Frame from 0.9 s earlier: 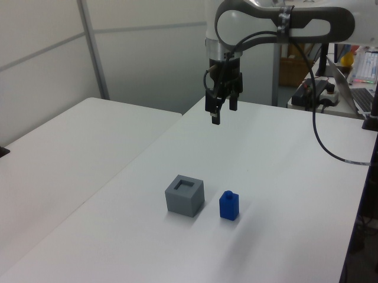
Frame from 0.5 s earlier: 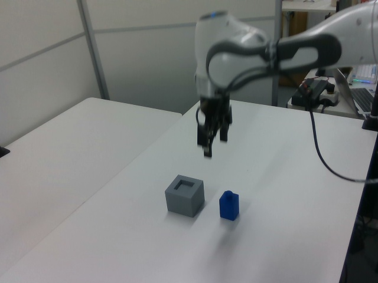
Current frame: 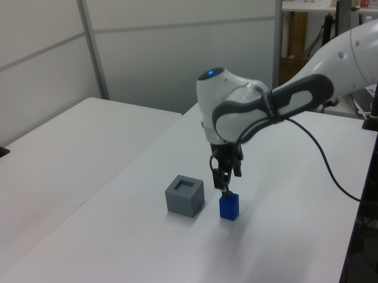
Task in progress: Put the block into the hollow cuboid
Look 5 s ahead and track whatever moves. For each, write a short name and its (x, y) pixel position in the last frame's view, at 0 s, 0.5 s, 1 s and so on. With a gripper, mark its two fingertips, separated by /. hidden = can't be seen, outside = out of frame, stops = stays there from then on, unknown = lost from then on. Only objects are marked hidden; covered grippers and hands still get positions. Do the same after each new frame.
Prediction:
blue block: (229, 206) (229, 206) (229, 195) (211, 168) (190, 171) (181, 177) (180, 178) (184, 179) stops
gripper: (238, 177)/(227, 195) (240, 192)/(230, 211) (237, 197)/(232, 207) (223, 158)/(217, 168) (198, 163)/(192, 173) (189, 170)/(183, 179) (189, 172)/(182, 181) (193, 172)/(186, 182) (197, 170)/(185, 184) (214, 139)/(199, 156) (235, 121)/(219, 138)

